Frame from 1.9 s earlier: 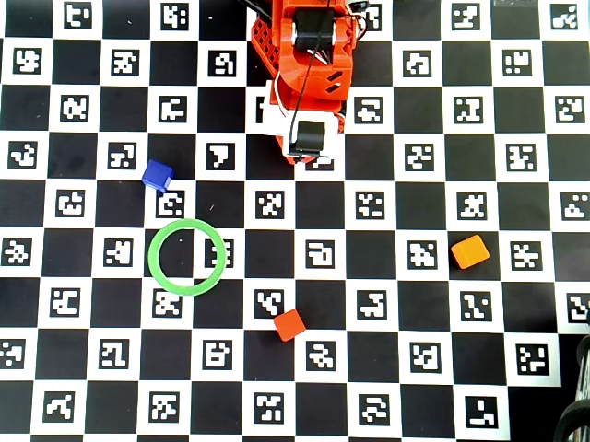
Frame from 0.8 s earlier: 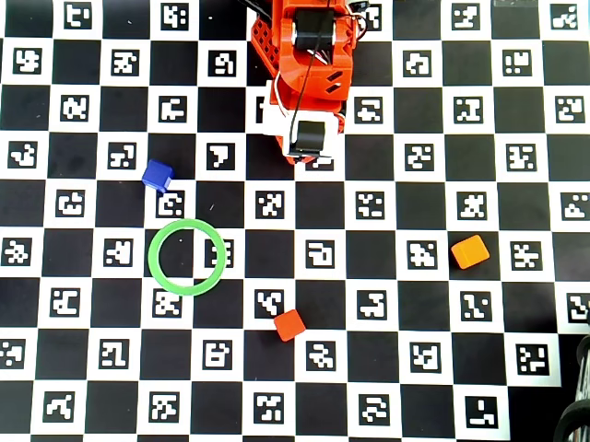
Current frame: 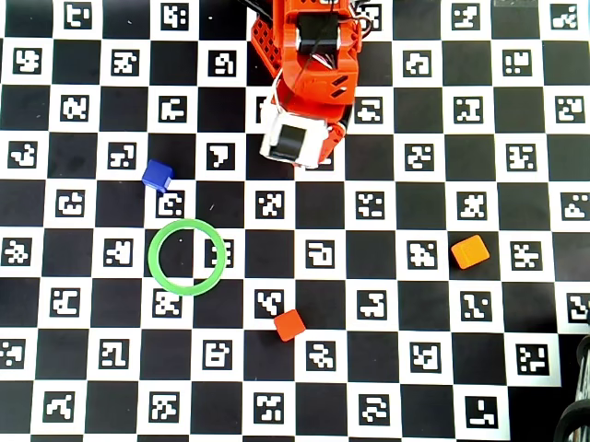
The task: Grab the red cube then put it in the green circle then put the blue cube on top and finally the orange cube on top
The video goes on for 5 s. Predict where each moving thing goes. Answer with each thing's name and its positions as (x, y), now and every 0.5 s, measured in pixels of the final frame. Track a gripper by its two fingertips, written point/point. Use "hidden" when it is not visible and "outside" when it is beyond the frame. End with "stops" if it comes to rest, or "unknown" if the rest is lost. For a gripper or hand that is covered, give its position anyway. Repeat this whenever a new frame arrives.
red robot gripper: (303, 167)/(297, 166) (317, 244)/(312, 208) (324, 313)/(320, 249) (304, 351)/(305, 285) (291, 375)/(293, 309) (294, 377)/(290, 312) (308, 375)/(289, 313) (316, 369)/(288, 313) (304, 347)/(286, 312) (293, 335)/(281, 309) (247, 299)/(242, 272)

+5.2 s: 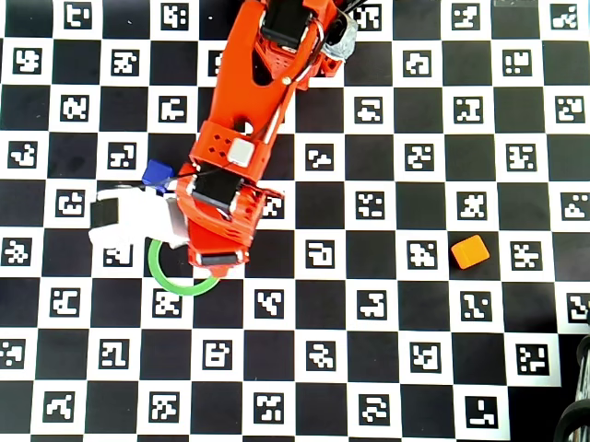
red robot gripper: (219, 275)/(218, 248) (206, 277)/(204, 249) (193, 276)/(192, 249) (189, 273)/(188, 241) (190, 288)/(188, 240) (179, 290)/(180, 240) (155, 267)/(161, 210) (143, 221)/(151, 160) (148, 220)/(155, 161) (148, 220)/(157, 162) (141, 219)/(160, 163)

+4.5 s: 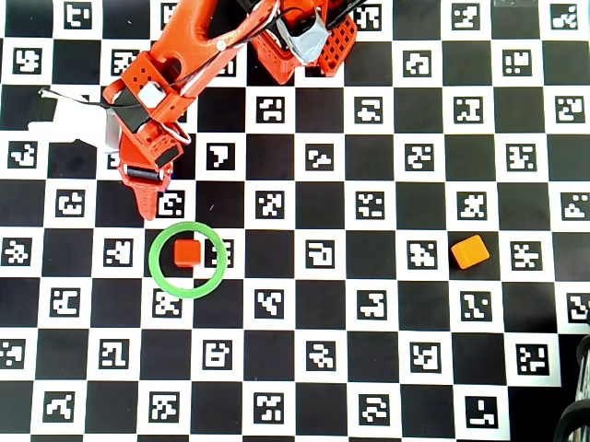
blue cube: (158, 176) (158, 176) (152, 181) (139, 194) hidden hidden hidden hidden hidden hidden hidden
red robot gripper: (148, 220)/(157, 162) (141, 219)/(160, 163) (135, 218)/(157, 168) (130, 216)/(143, 182) (158, 241)/(162, 212) (188, 268)/(187, 238) (187, 269)/(186, 240) (186, 268)/(185, 239) (184, 266)/(184, 236) (183, 273)/(183, 235) (187, 280)/(186, 230)

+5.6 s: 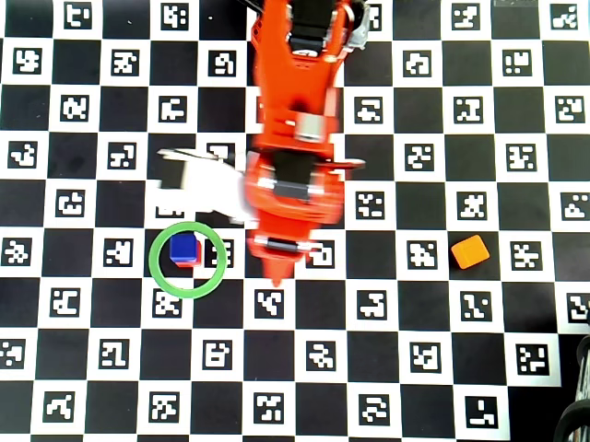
orange cube: (470, 251) (470, 251) (470, 251) (470, 251) (470, 251) (470, 251) (470, 251) (471, 249) (368, 265) hidden hidden
red robot gripper: (276, 285)/(285, 225) (343, 286)/(348, 227) (410, 286)/(411, 228) (478, 286)/(474, 230) (482, 284)/(471, 232) (486, 282)/(468, 234) (490, 280)/(466, 237) (478, 262)/(465, 236) (372, 280)/(366, 250) (243, 274)/(244, 244) (202, 257)/(201, 228)

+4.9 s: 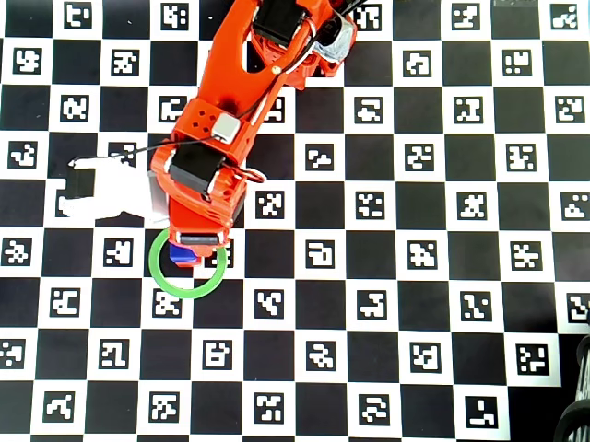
red robot gripper: (204, 255)/(204, 226) (193, 266)/(192, 236) (187, 266)/(187, 236) (182, 266)/(183, 236) (181, 265)/(182, 234) (180, 264)/(182, 232) (179, 279)/(184, 229) (178, 298)/(186, 227) (285, 243)/(283, 220) (308, 215)/(302, 206) (308, 193)/(301, 190)

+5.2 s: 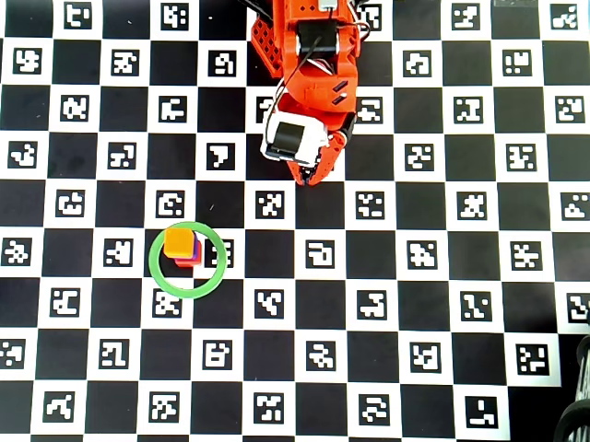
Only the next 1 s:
red robot gripper: (309, 184)/(301, 183) (306, 163)/(299, 162) (307, 163)/(300, 162)

